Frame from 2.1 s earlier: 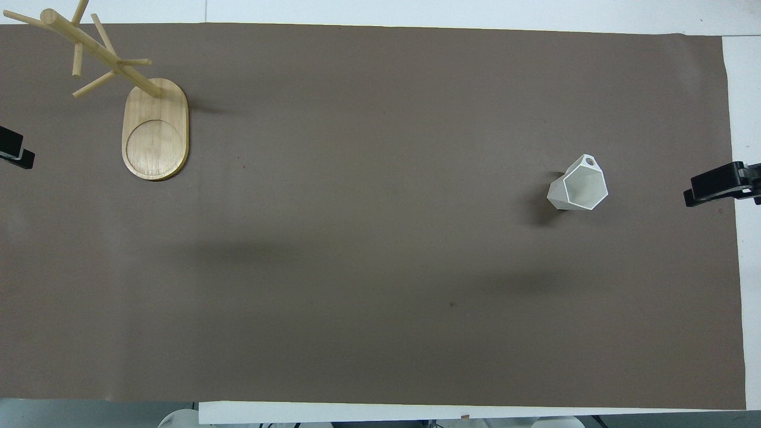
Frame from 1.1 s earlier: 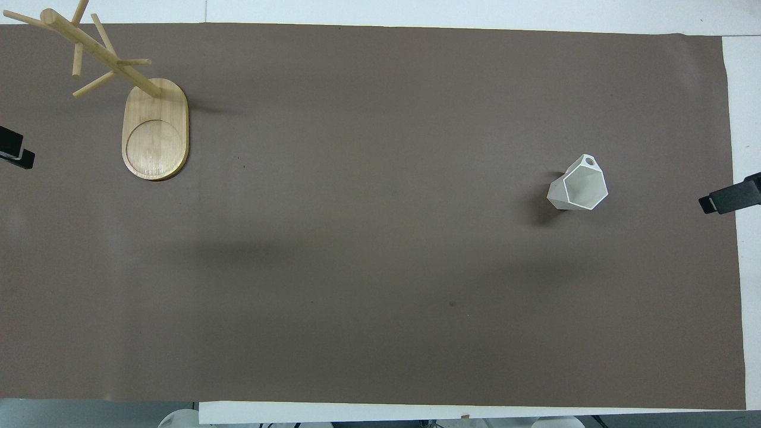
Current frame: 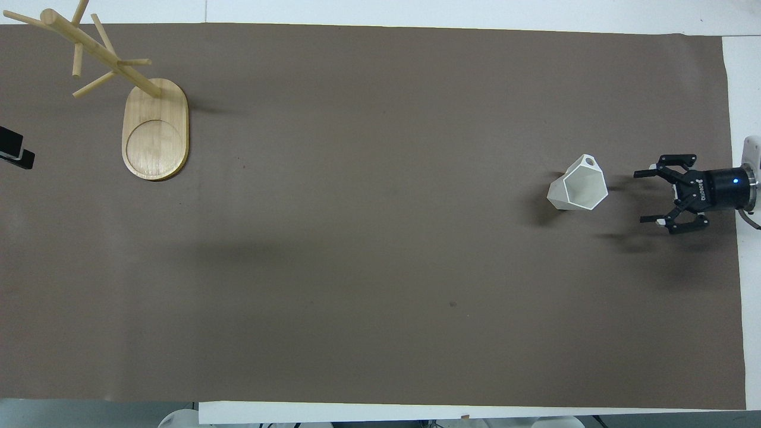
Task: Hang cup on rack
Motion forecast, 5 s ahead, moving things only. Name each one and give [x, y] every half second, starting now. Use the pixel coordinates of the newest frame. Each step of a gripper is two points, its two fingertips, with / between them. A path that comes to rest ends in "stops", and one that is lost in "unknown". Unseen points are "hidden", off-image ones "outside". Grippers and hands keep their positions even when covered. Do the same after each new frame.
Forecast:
white hexagonal cup: [578, 184] [578, 184] [577, 184] [575, 184] [571, 186] [562, 185] [491, 160] [387, 149] [337, 157] stops
robot's left gripper: [24, 161]/outside [24, 161]/outside [24, 161]/outside [24, 161]/outside [24, 161]/outside [24, 161]/outside [26, 161]/outside [159, 145]/[97, 154] [287, 168]/[234, 188] [315, 166]/[268, 187] [317, 179]/[308, 183]
robot's right gripper: [632, 175]/[638, 216] [602, 182]/[606, 224] [581, 174]/[584, 216] [575, 174]/[577, 216] [559, 174]/[561, 216] [545, 175]/[548, 209] [464, 145]/[467, 182] [357, 144]/[355, 182] [322, 150]/[318, 188] stops

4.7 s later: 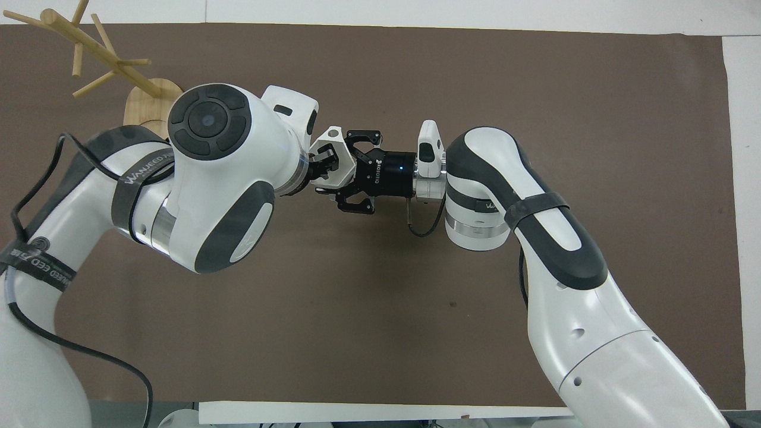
white hexagonal cup: [332, 160] [333, 156] [334, 151] [329, 152] [282, 116] [230, 94] [208, 96] [182, 90] [164, 85] [155, 85] [152, 80]
robot's left gripper: [321, 173]/[288, 189] [314, 178]/[310, 180] [316, 170]/[313, 171] [312, 172]/[309, 173] [271, 136]/[268, 138] [209, 110]/[207, 112] [200, 117]/[198, 119] [170, 111]/[169, 113] [160, 107]/[159, 110] [149, 105]/[148, 107] [147, 101]/[143, 109]
robot's right gripper: [322, 150]/[317, 188] [322, 149]/[316, 187] [336, 132]/[328, 180] [413, 112]/[410, 160] [527, 129]/[532, 175] [619, 142]/[608, 188] [724, 164]/[676, 190] outside/[706, 204] outside/[720, 209] outside/[729, 208] outside/[726, 209]

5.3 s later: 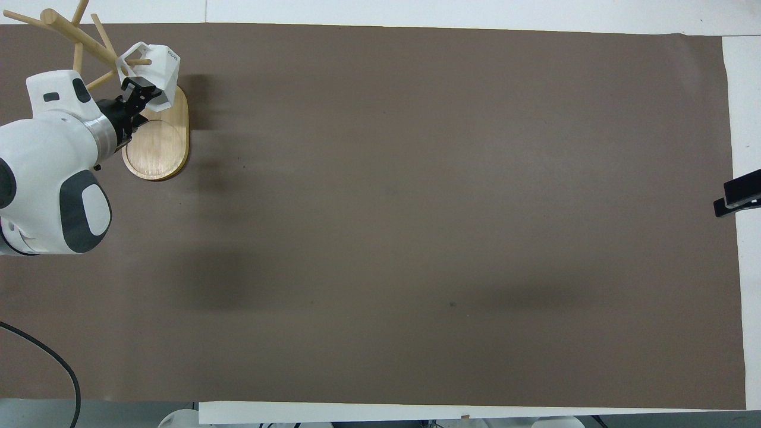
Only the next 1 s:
robot's left gripper: [152, 91]/[140, 115] [114, 95]/[83, 133] [35, 140]/outside

